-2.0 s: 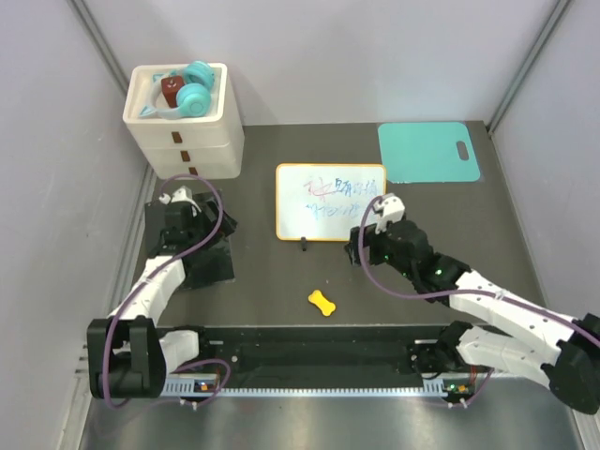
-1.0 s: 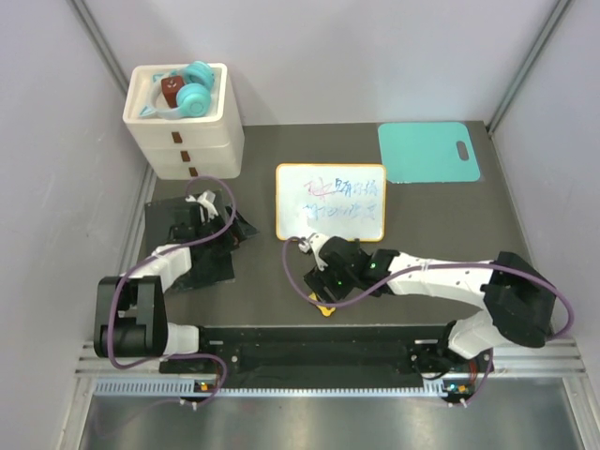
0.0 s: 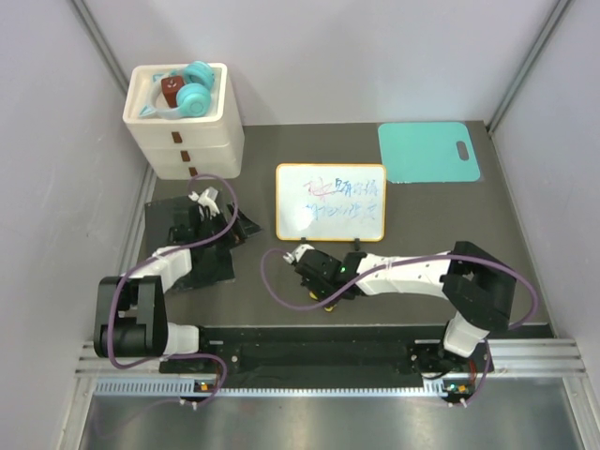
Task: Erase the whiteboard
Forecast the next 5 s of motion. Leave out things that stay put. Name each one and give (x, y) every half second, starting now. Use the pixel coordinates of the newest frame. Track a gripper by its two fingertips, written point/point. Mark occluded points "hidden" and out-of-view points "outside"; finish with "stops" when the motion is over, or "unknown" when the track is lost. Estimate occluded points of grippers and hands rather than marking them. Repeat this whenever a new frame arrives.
yellow bone-shaped eraser: (322, 300) (332, 249) (335, 217) (336, 210) (342, 206) (337, 205) hidden hidden hidden (296, 206) hidden
robot's left gripper: (245, 240)/(262, 229) (257, 225)/(268, 218) (278, 224)/(283, 217) (286, 227)/(291, 224) stops
robot's right gripper: (324, 298)/(327, 295) (334, 246)/(337, 245) (338, 213)/(341, 212) (338, 215)/(341, 214) (345, 207)/(349, 207) (347, 201)/(350, 201) (303, 213)/(306, 212) (342, 199)/(345, 199) (316, 204)/(319, 204) (311, 204)/(314, 203) (328, 196)/(332, 196)

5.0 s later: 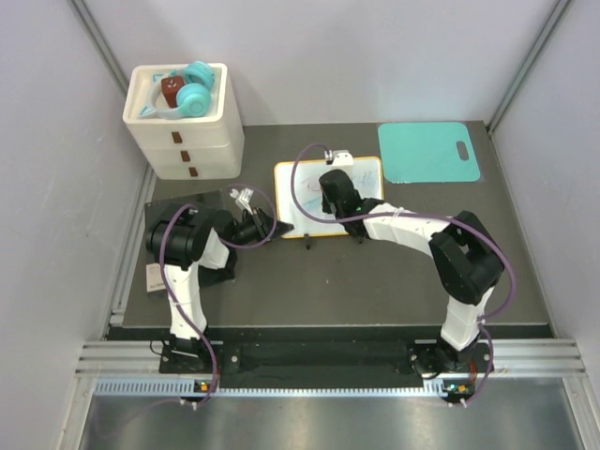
yellow bone-shaped eraser: hidden hidden (373, 193) (373, 193) hidden (365, 205) hidden hidden hidden (307, 198) hidden
robot's right gripper: (330, 196)/(333, 196) (312, 204)/(315, 203) (350, 197)/(353, 197) (375, 197)/(378, 198) (342, 206)/(346, 206) (364, 207)/(367, 208) (380, 207)/(383, 208) (381, 207)/(384, 208) (370, 202)/(373, 202) (326, 201)/(329, 200) (279, 209)/(282, 208)

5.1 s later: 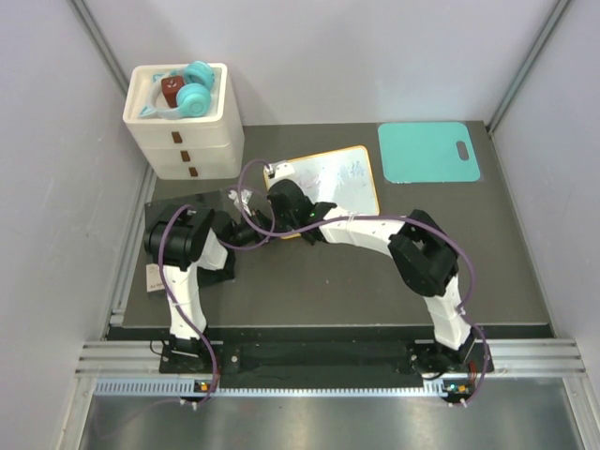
yellow bone-shaped eraser: hidden hidden hidden hidden hidden hidden (323, 172) (339, 167) hidden (364, 169) (364, 169)
robot's right gripper: (281, 208)/(284, 207) (320, 185)/(323, 185) (310, 191)/(313, 190) (307, 188)/(310, 187) (347, 173)/(350, 173) (305, 182)/(308, 181) (293, 188)/(295, 186) (343, 167)/(346, 166) (321, 177)/(324, 176) (360, 172)/(363, 172) (362, 173)/(365, 173)

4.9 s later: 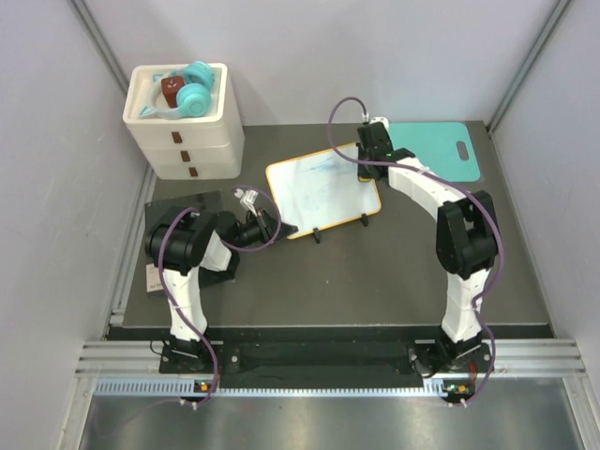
yellow-framed whiteboard: (323, 190) (321, 190) (320, 190) (320, 190) (318, 189) (317, 187) (318, 187) (318, 187) (315, 186) stops
yellow bone-shaped eraser: (364, 169) hidden hidden hidden hidden hidden hidden (358, 169) (356, 171) (349, 161) (316, 165)
robot's right gripper: (364, 172)/(367, 172) (327, 193)/(330, 193) (293, 216)/(296, 214) (340, 198)/(343, 198) (318, 196)/(321, 195) (335, 179)/(338, 179) (355, 154)/(358, 154) (356, 163)/(360, 163) (358, 179)/(361, 179) (349, 160)/(352, 160) (320, 162)/(323, 161)

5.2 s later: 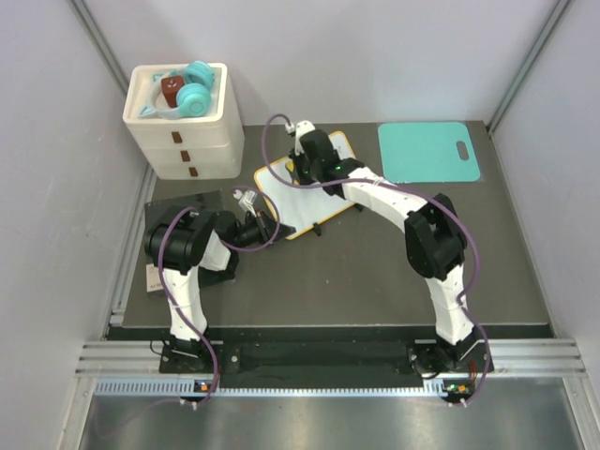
yellow bone-shaped eraser: (294, 172) (323, 158) (325, 164) (295, 180) hidden hidden hidden hidden (323, 153) (317, 139) (307, 154)
robot's right gripper: (297, 174)/(300, 173) (343, 154)/(346, 154) (322, 172)/(325, 171) (297, 185)/(300, 184) (334, 150)/(337, 150) (341, 132)/(344, 132) (336, 148)/(339, 147) (326, 133)/(329, 133) (325, 160)/(328, 159) (318, 141)/(321, 141) (306, 154)/(309, 152)

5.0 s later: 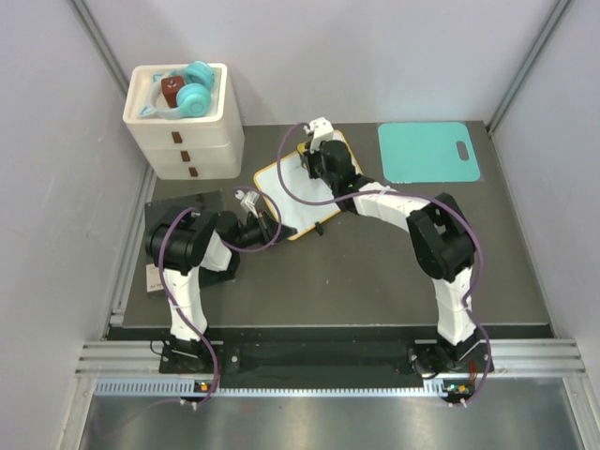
yellow bone-shaped eraser: (306, 156) (307, 148) (319, 160) (312, 155) (311, 157) (301, 159) (293, 152) (302, 156) (279, 168) (316, 146) (330, 138)
robot's right gripper: (306, 157)/(309, 156) (311, 141)/(314, 140) (320, 158)/(323, 157) (310, 148)/(313, 146) (313, 157)/(316, 156) (302, 158)/(305, 157) (293, 152)/(296, 150) (311, 151)/(314, 150) (271, 173)/(273, 172) (322, 140)/(325, 139) (321, 141)/(324, 140)

